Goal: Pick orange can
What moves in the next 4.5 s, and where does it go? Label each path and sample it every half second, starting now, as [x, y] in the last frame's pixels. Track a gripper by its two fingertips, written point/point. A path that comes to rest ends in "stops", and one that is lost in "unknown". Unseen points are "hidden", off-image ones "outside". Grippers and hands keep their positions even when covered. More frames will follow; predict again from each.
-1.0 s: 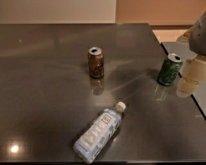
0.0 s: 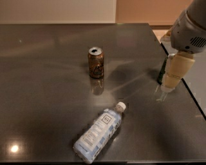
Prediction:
orange can: [96, 63] [96, 63] [96, 63] [96, 63] [96, 63] [96, 63] [96, 63] [96, 62] [96, 61] [97, 52]
robot gripper: [166, 90]/[162, 41] [147, 87]/[145, 42] [130, 86]/[132, 45] [119, 82]/[124, 45] [107, 78]/[116, 45] [98, 75]/[109, 46] [93, 72]/[104, 47] [90, 69]/[99, 49] [91, 62]/[96, 55] [92, 52]/[97, 45]

